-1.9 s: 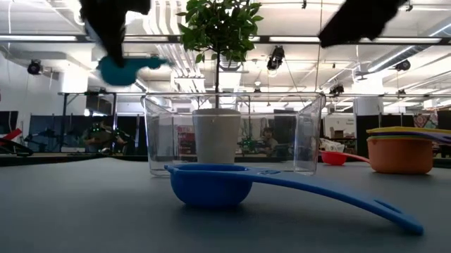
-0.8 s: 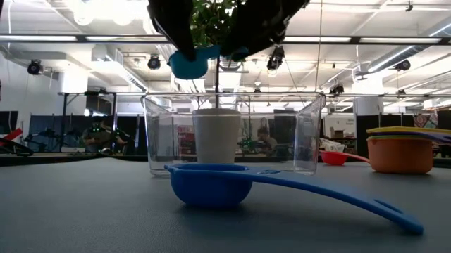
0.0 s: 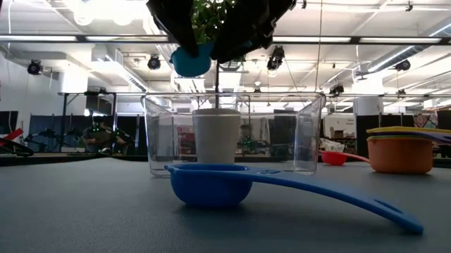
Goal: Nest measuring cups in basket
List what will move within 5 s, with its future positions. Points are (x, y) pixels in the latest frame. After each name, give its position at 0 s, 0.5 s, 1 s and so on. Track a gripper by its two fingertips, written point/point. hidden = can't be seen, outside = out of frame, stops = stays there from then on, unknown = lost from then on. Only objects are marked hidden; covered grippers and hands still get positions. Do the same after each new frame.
teal measuring cup: (201, 58) (202, 58) (259, 49) (316, 40) (349, 72) (382, 104) (409, 130) stops
robot's left gripper: (195, 58)/(195, 58) (198, 57)/(198, 57) (189, 40)/(191, 35) (174, 14)/(176, 2) (180, 4)/outside (182, 7)/outside (182, 7)/outside (187, 3)/outside (188, 4)/outside stops
robot's right gripper: (214, 57)/(220, 61) (221, 63)/(224, 65) (246, 52)/(250, 55) (335, 41)/(338, 45) (411, 77)/(416, 82) (428, 110)/(434, 111) (436, 105)/(447, 108) (365, 110)/(380, 108) (349, 136)/(360, 133) (348, 162)/(360, 155) (347, 165)/(354, 163)

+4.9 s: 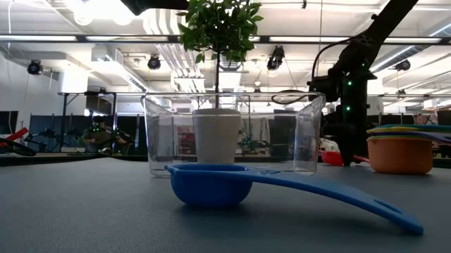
red measuring cup: (339, 157) (338, 143) (379, 99) (396, 91) (400, 104) (405, 116) (409, 128) stops
blue measuring cup: (262, 188) (262, 188) (262, 188) (262, 188) (262, 188) (262, 188) (262, 188) (262, 188) (262, 188) (262, 169) (262, 149)
robot's left gripper: (186, 5)/outside (186, 5)/outside (187, 6)/outside (188, 9)/outside (188, 8)/outside (188, 7)/outside (186, 9)/outside (184, 9)/outside (179, 14)/outside stops
robot's right gripper: (347, 168)/(357, 165) (348, 148)/(354, 147) (390, 103)/(399, 107) (415, 97)/(421, 101) (440, 120)/(446, 120) (444, 112)/outside (369, 54)/(372, 76) (343, 43)/(333, 70) (301, 120)/(301, 135) (292, 202)/(301, 191) (308, 178)/(310, 176)

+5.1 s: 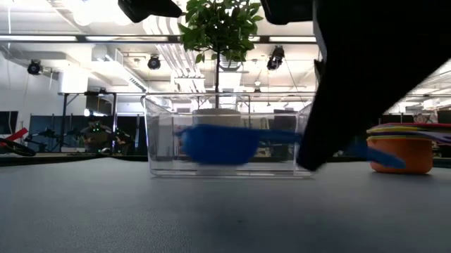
blue measuring cup: (262, 145) (365, 52) (396, 76) (407, 104) (435, 110) (446, 110) (435, 112) (420, 117) (409, 126) stops
robot's left gripper: (179, 13)/outside (178, 14)/outside (179, 10)/outside (179, 10)/outside (179, 10)/outside (179, 10)/outside (179, 10)/outside (179, 10)/outside (176, 15)/(168, 0) (180, 26)/(167, 9) (196, 7)/outside
robot's right gripper: (308, 157)/(310, 158) (391, 58)/(399, 61) (425, 79)/(437, 79) (437, 111)/outside (430, 99)/outside (426, 98)/outside (424, 99)/(447, 103) (364, 105)/(388, 107) (374, 99)/(387, 100) (414, 98)/(431, 91) (450, 119)/outside

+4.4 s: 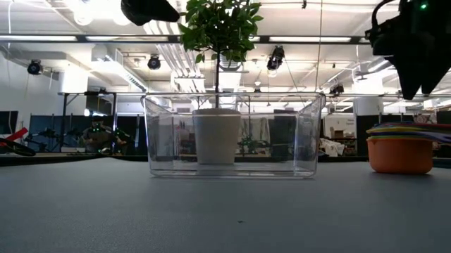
teal measuring cup: (409, 130) (409, 130) (404, 130) (399, 130) stops
blue measuring cup: (409, 126) (409, 126) (406, 126) (402, 126) (443, 172) (442, 172) (441, 172) (422, 132) (386, 66) hidden hidden
lime green measuring cup: (406, 139) (406, 139) (402, 141) (397, 143) stops
purple measuring cup: (412, 136) (412, 136) (401, 137) (388, 138) stops
yellow measuring cup: (406, 132) (406, 132) (401, 132) (395, 132) stops
robot's left gripper: (176, 19)/(164, 2) (197, 9)/outside (194, 2)/outside (192, 6)/outside (190, 9)/outside (191, 7)/outside (191, 7)/outside (190, 9)/outside (184, 9)/outside outside outside
robot's right gripper: (411, 99)/(428, 93) (450, 113)/outside (450, 130)/(450, 130) (425, 114)/(425, 114) (402, 100)/(402, 100) outside outside outside (372, 35)/(372, 35) outside outside

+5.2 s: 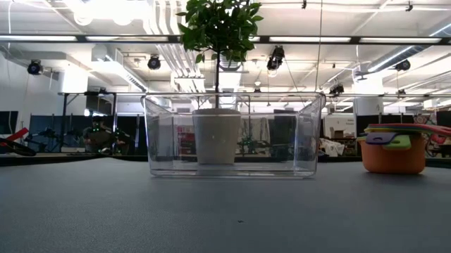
blue measuring cup: hidden hidden hidden (210, 4) (217, 9) (220, 18) (221, 23) (221, 30) (235, 26) (299, 21) (353, 26)
robot's left gripper: outside outside outside (214, 17)/(214, 17) (198, 40)/(198, 40) (194, 48)/(194, 48) (195, 51)/(195, 51) (193, 54)/(193, 54) (192, 56)/(192, 57) (186, 38)/(188, 40) (192, 33)/(195, 32)
robot's right gripper: outside outside outside outside outside outside (203, 21)/(211, 16) (203, 43)/(205, 41) (220, 30)/(220, 30) outside (333, 20)/(333, 20)

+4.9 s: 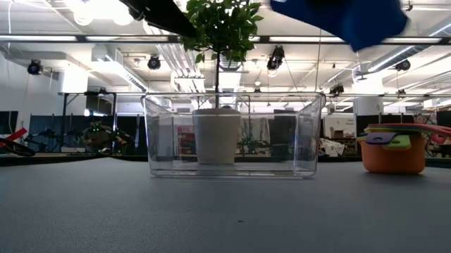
blue measuring cup: (350, 16) (366, 63) (379, 105) (379, 115) (378, 126) stops
robot's right gripper: (311, 6)/(311, 6) (353, 59)/(353, 59) (353, 95)/(353, 95) (353, 108)/(353, 108) (354, 115)/(352, 105) (317, 80)/(323, 80) (314, 99)/(314, 99) (331, 123)/(331, 123) (327, 122)/(327, 122) (339, 128)/(339, 128) (328, 124)/(328, 124)

